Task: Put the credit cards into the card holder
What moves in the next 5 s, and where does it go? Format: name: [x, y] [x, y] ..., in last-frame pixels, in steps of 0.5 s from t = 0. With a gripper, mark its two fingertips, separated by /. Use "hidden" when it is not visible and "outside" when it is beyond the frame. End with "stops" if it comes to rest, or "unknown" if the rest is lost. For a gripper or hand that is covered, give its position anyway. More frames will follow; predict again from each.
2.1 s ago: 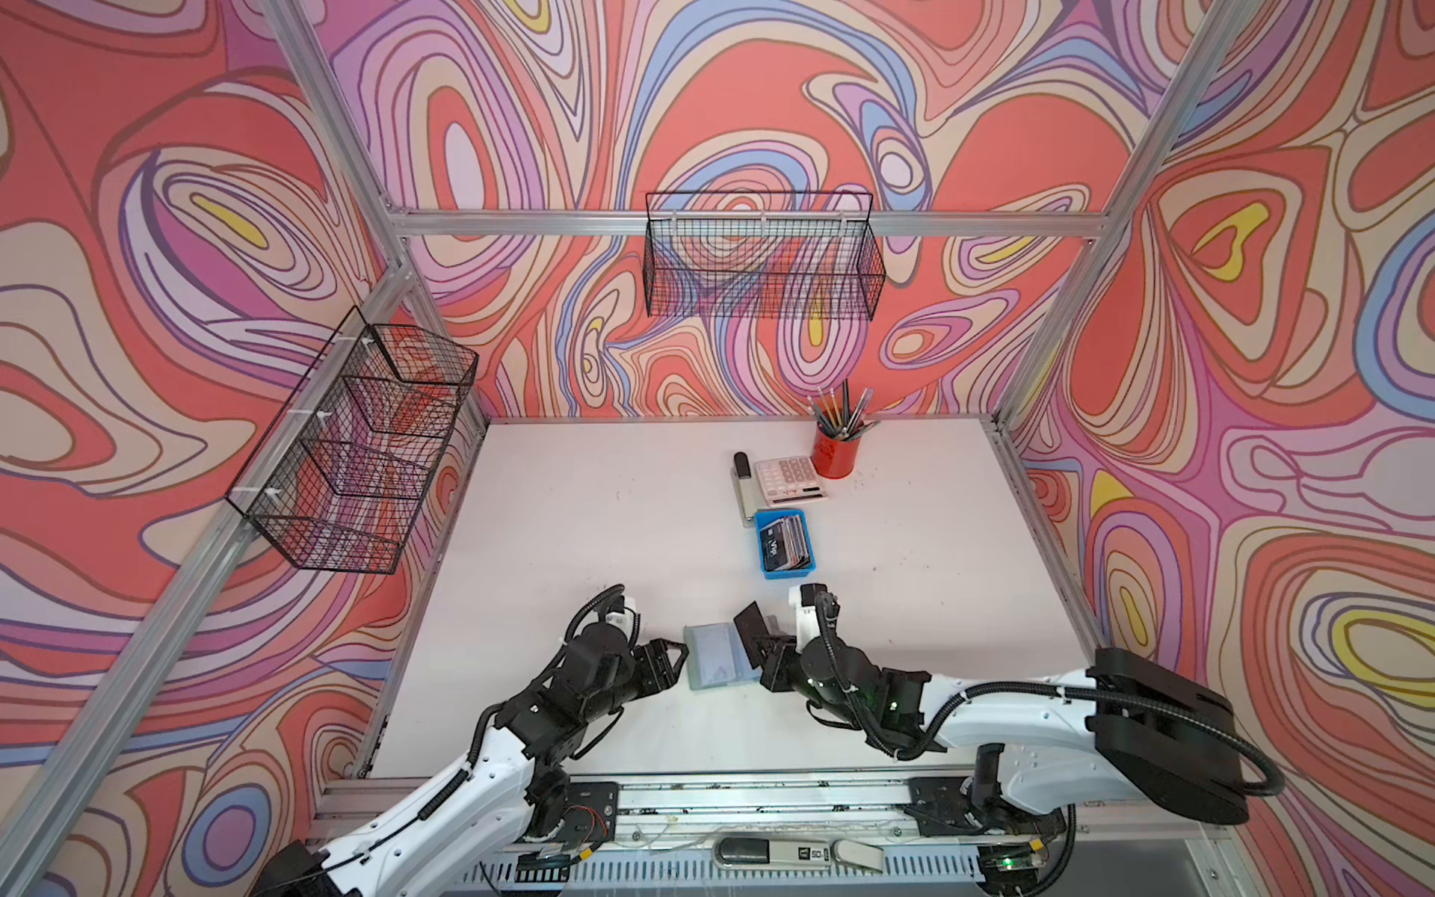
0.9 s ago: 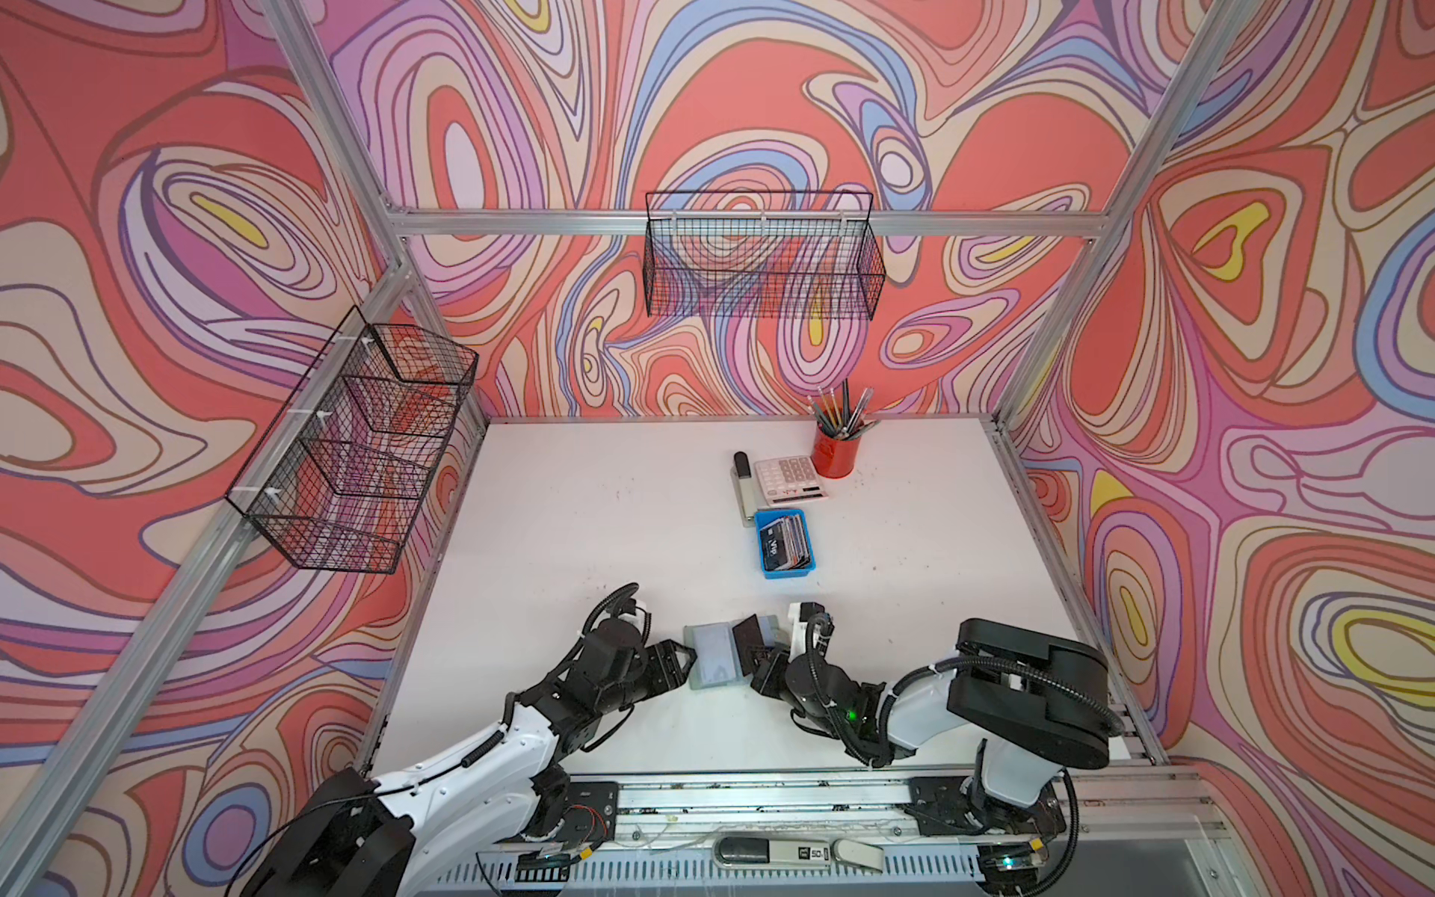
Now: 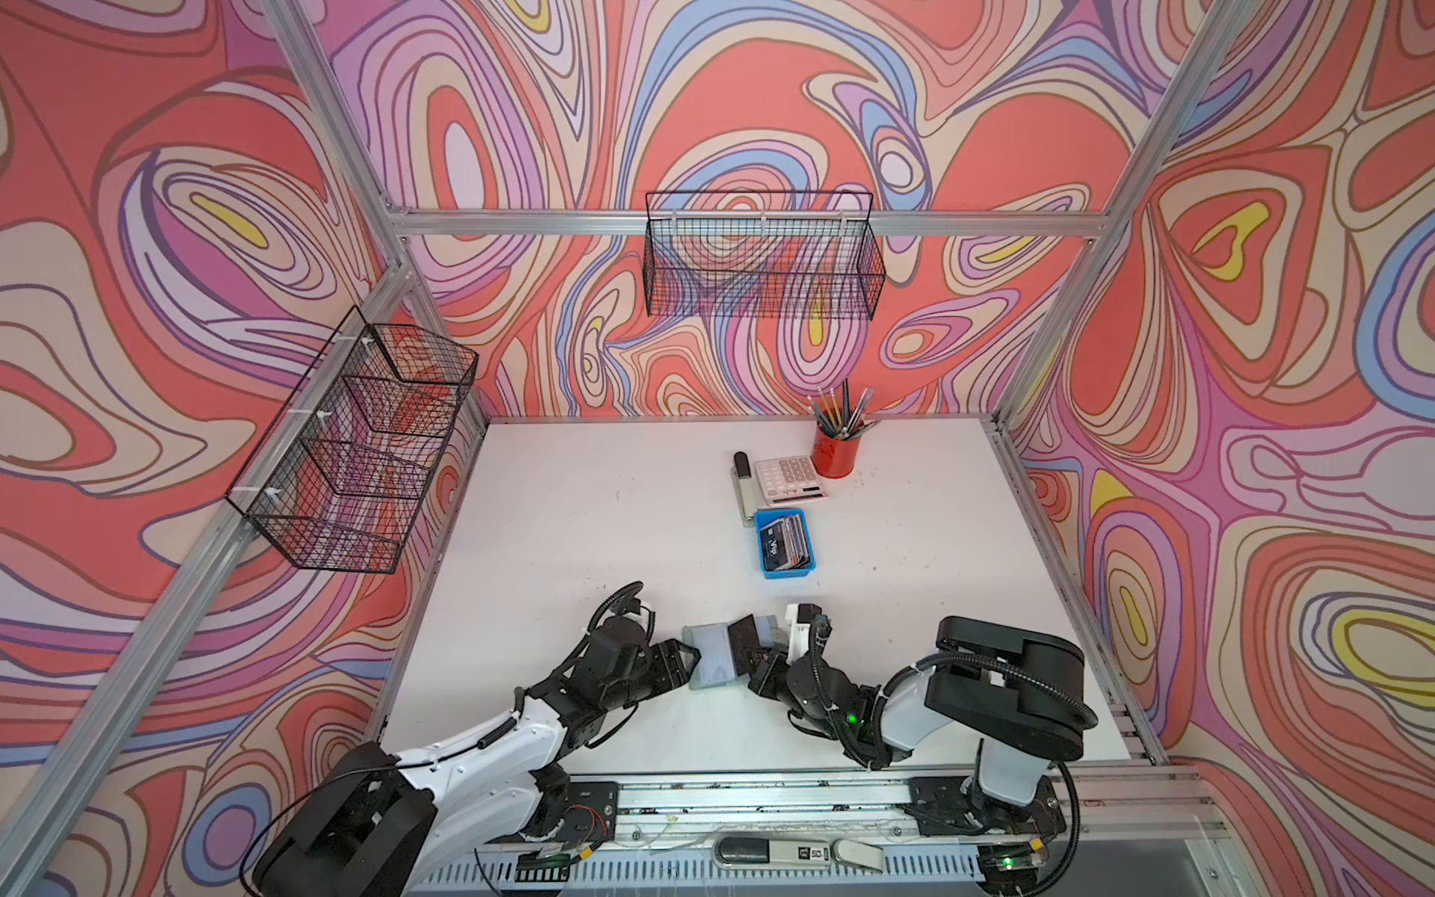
black credit card: [742, 644] [735, 644] [733, 644] [731, 644] [731, 646] [729, 649] [718, 656] [708, 660] stops
robot's right gripper: [742, 649]/[742, 649] [734, 651]/[734, 651] [730, 652]/[730, 652] [719, 636]/[742, 643] [729, 635]/[764, 640] [718, 633]/[747, 635] [710, 640]/[724, 641] [703, 646]/[712, 647] [710, 647]/[726, 648] [750, 616]/[772, 618] [740, 622]/[762, 620]

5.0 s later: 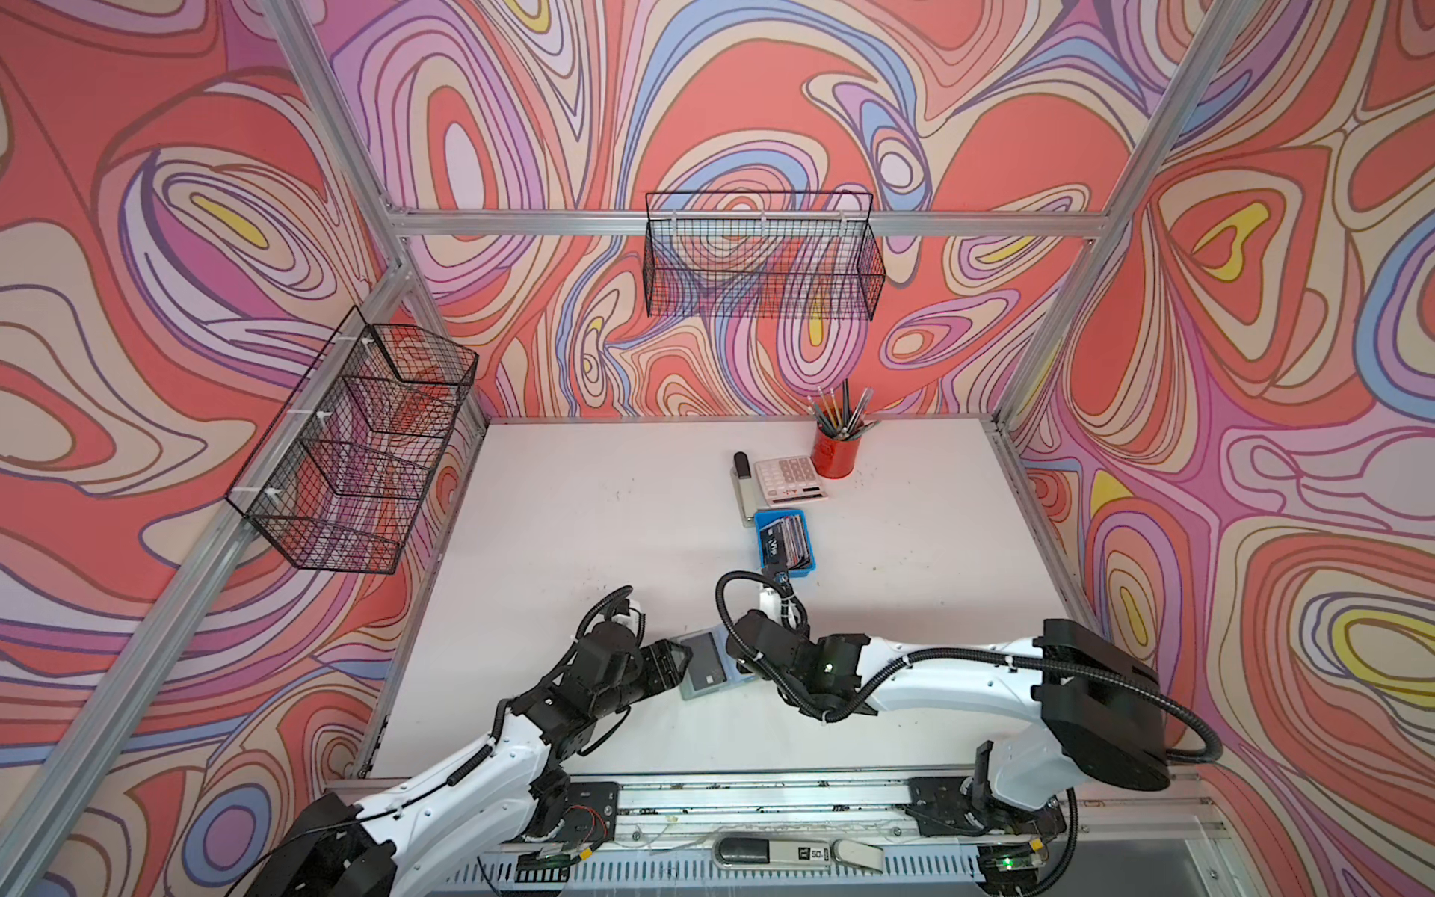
robot's right gripper: [740, 622]/[763, 620] [743, 636]/[760, 635] [740, 635]/[758, 634] [741, 654]/[762, 652] [734, 653]/[755, 651] [708, 659]/[728, 657] [693, 662]/[711, 662] [688, 660]/[705, 659] [719, 652]/[737, 652] [743, 598]/[765, 600] [783, 512]/[821, 516]

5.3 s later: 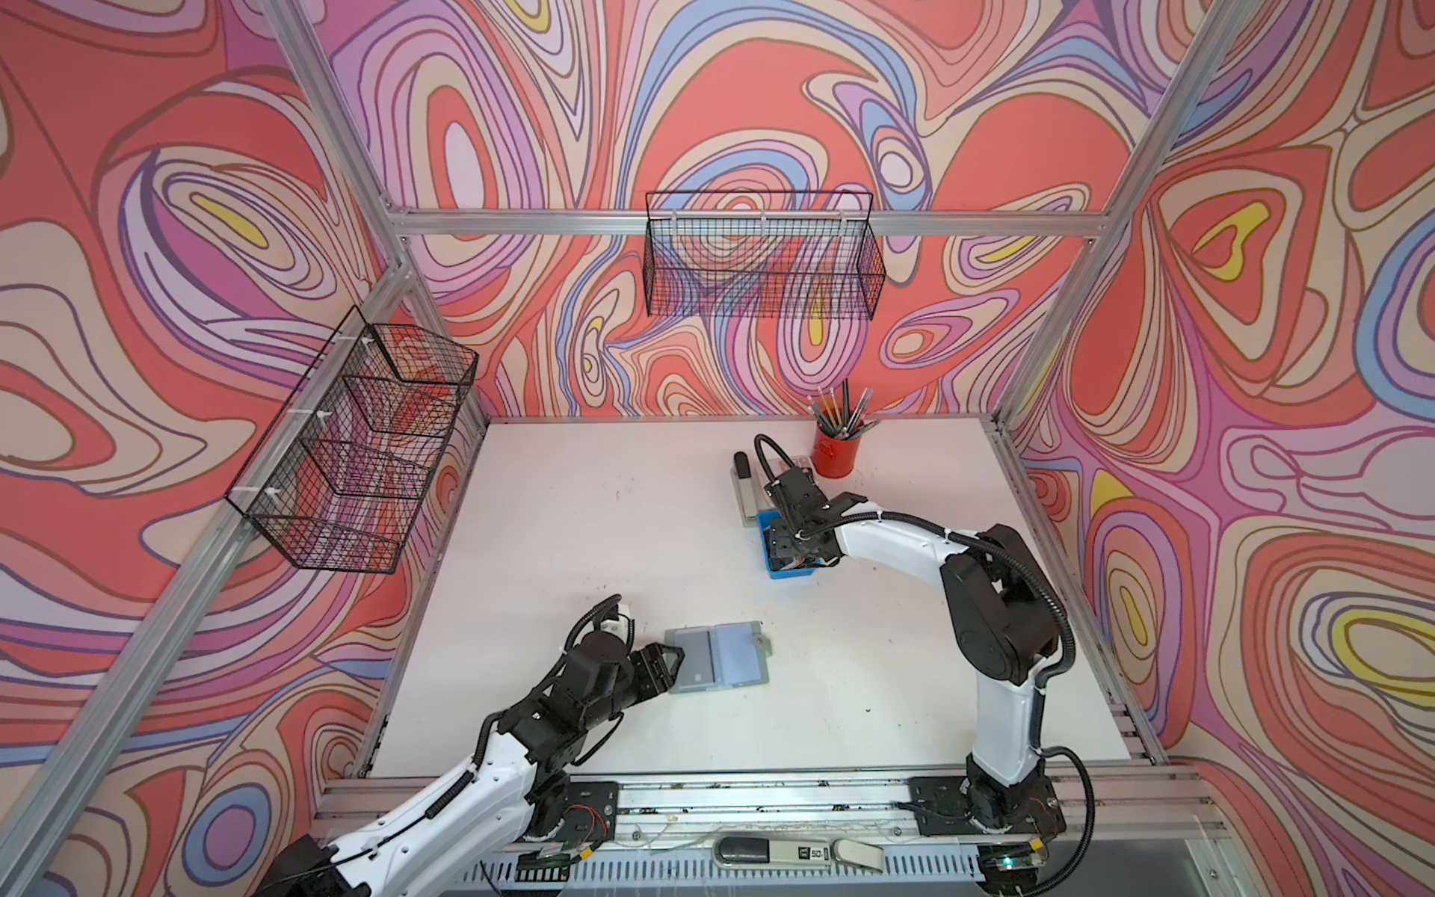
robot's right gripper: [781, 539]/[820, 539] [786, 537]/[818, 535] [782, 533]/[814, 531] [785, 533]/[810, 531] [782, 534]/[802, 532] [765, 543]/[785, 543] [764, 547]/[784, 549] [764, 542]/[786, 544] [771, 536]/[796, 538] stops

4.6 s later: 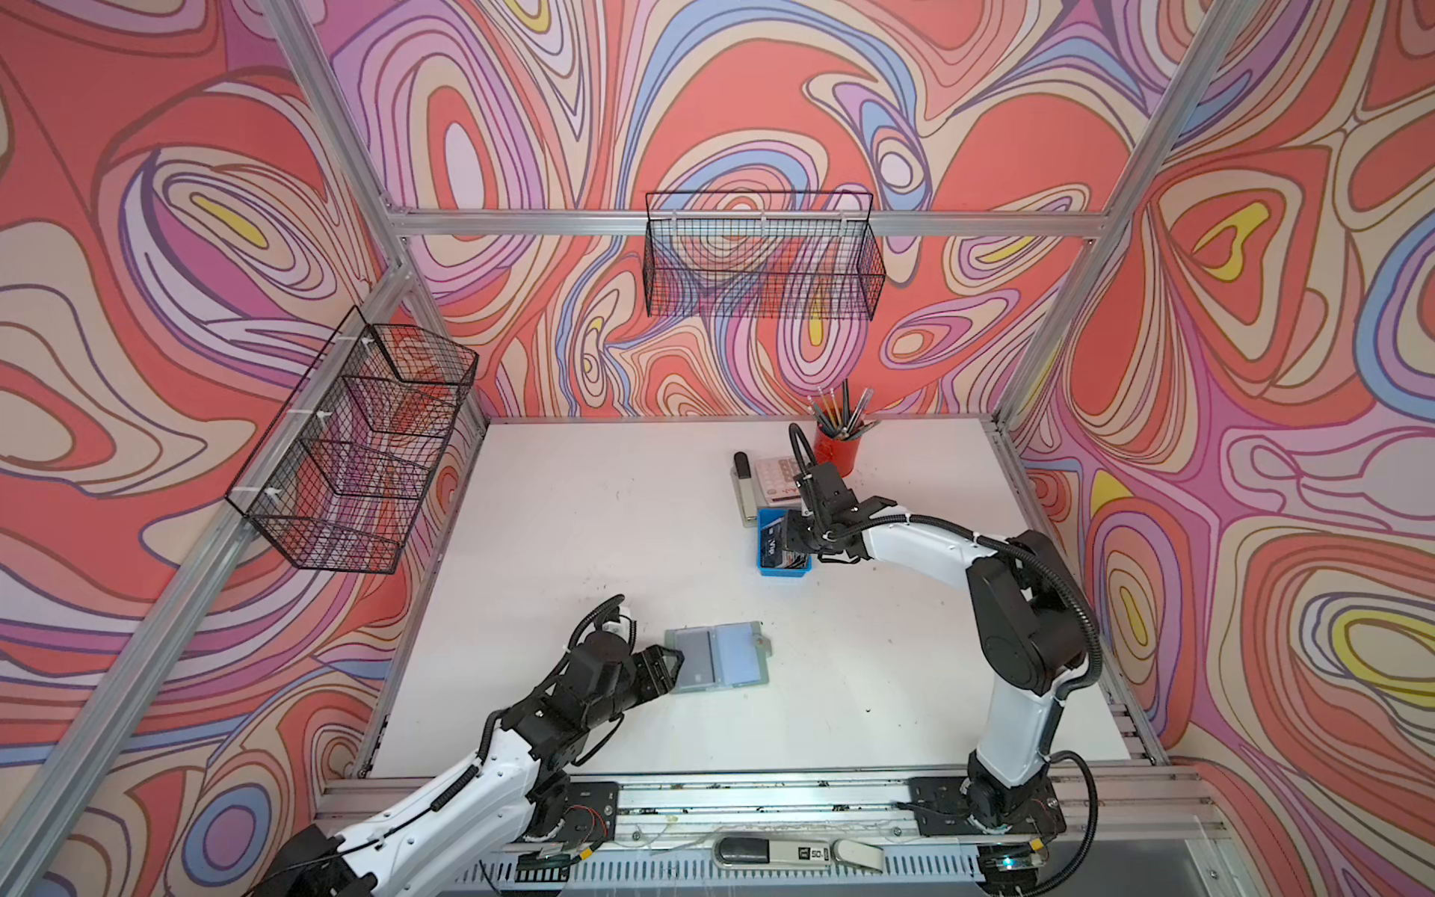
black credit card: [783, 538] [784, 535] [797, 508] [756, 560] [727, 593] [712, 574] [698, 566] [691, 563] [691, 563] [744, 572] [780, 627]
robot's left gripper: [657, 667]/[681, 656] [657, 667]/[681, 656] [662, 662]/[685, 653] [694, 617]/[707, 617] [715, 605]/[717, 606] [702, 589]/[702, 589] [682, 577]/[682, 577] [678, 579]/[678, 579] [678, 580]/[678, 580] [675, 600]/[685, 592] [668, 661]/[688, 654]
robot's right gripper: [782, 533]/[804, 536] [802, 533]/[803, 533] [820, 512]/[820, 512] [759, 570]/[759, 570] [727, 584]/[727, 584] [734, 575]/[741, 576] [700, 595]/[707, 595] [697, 579]/[702, 579] [684, 566]/[684, 566] [751, 560]/[751, 560] [776, 636]/[776, 636]

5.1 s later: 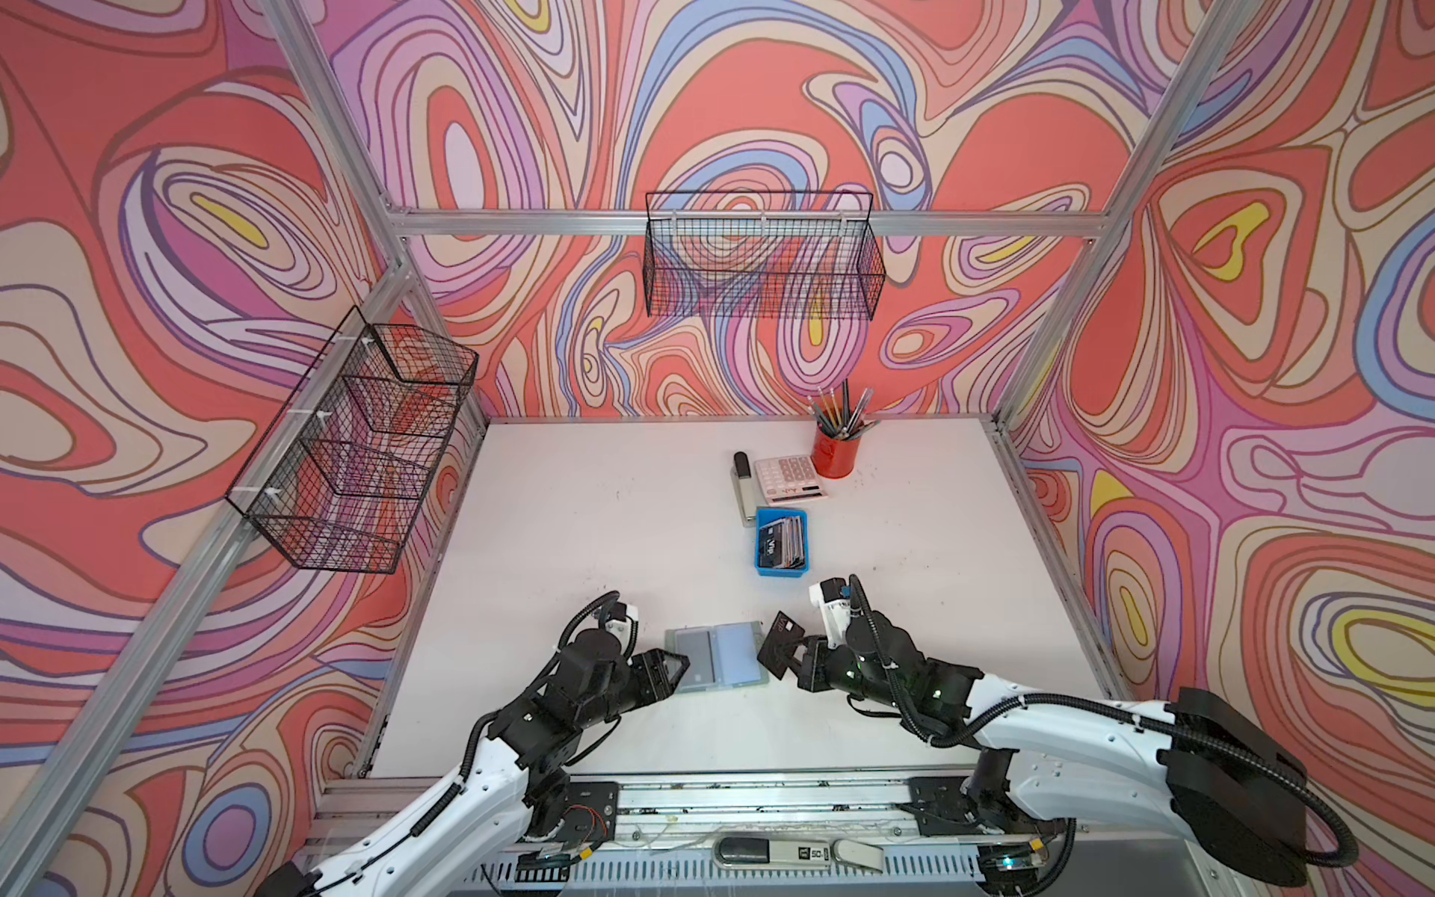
black credit card: [780, 644] [760, 662] [750, 662] [743, 662] [741, 660] [734, 655] [727, 655] [719, 657] [718, 656] [727, 651] [731, 647]
robot's right gripper: [775, 648]/[775, 648] [756, 666]/[756, 666] [743, 666]/[743, 666] [737, 666]/[737, 666] [736, 667]/[736, 667] [732, 661]/[732, 661] [723, 659]/[723, 659] [715, 661]/[715, 661] [709, 662]/[709, 662] [726, 643]/[726, 643] [727, 649]/[727, 649]

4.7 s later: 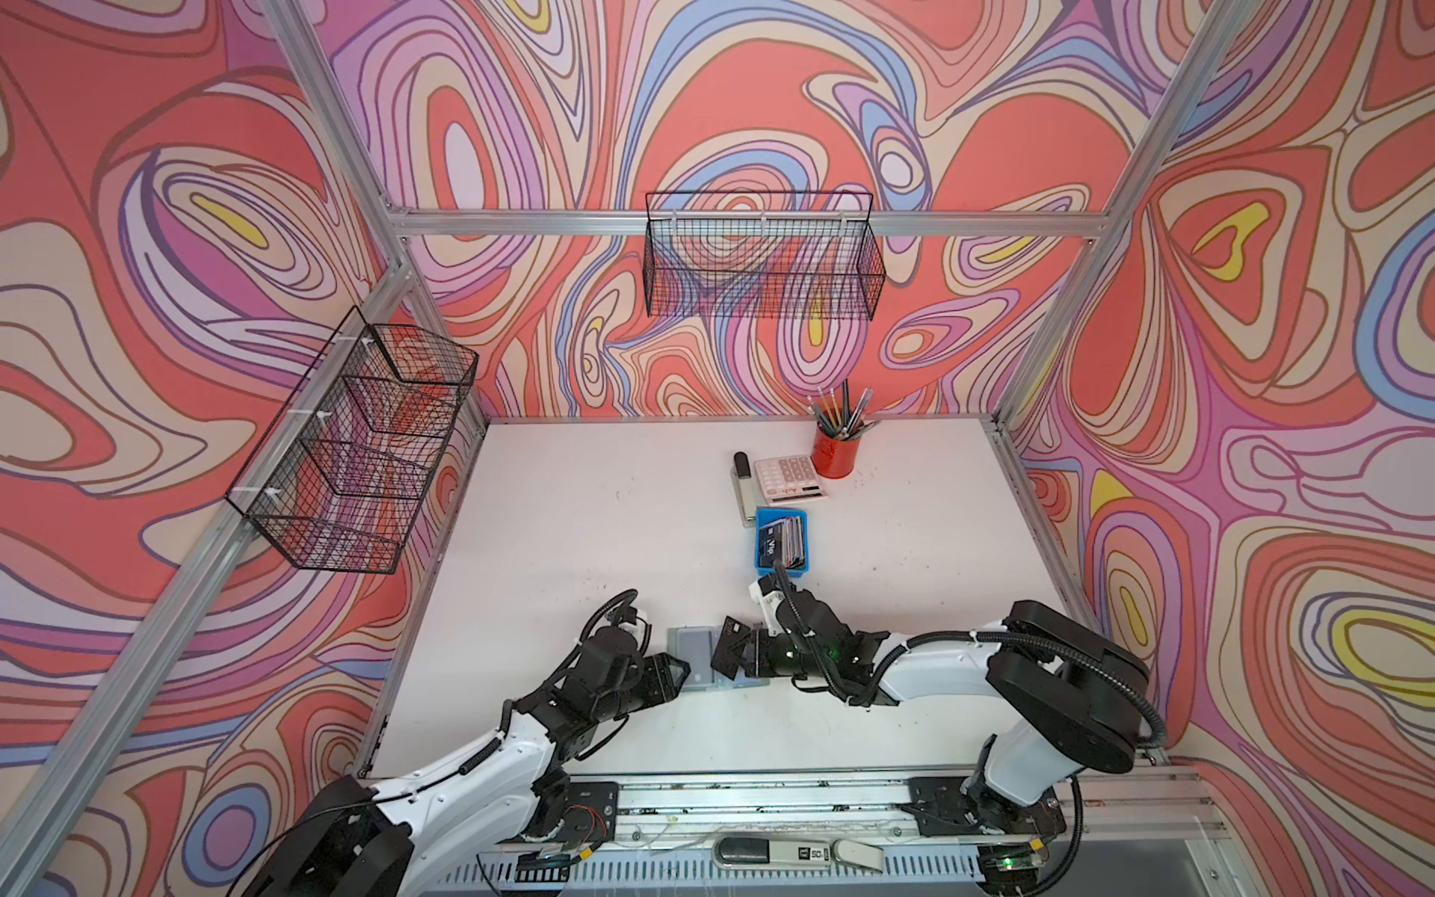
robot's left gripper: [671, 674]/[689, 668] [671, 674]/[689, 668] [671, 674]/[689, 669] [671, 674]/[689, 669] [671, 674]/[689, 669] [671, 674]/[689, 669] [671, 674]/[689, 668] [672, 672]/[691, 667] [676, 668]/[693, 662] [692, 600]/[709, 597] [706, 598]/[721, 596]
robot's right gripper: [727, 651]/[727, 651] [728, 649]/[728, 649] [722, 654]/[722, 654] [713, 660]/[713, 660] [705, 653]/[705, 653] [708, 638]/[721, 638] [720, 633]/[736, 634] [740, 631]/[744, 632] [739, 628]/[751, 631] [727, 624]/[736, 627] [727, 630]/[736, 633]

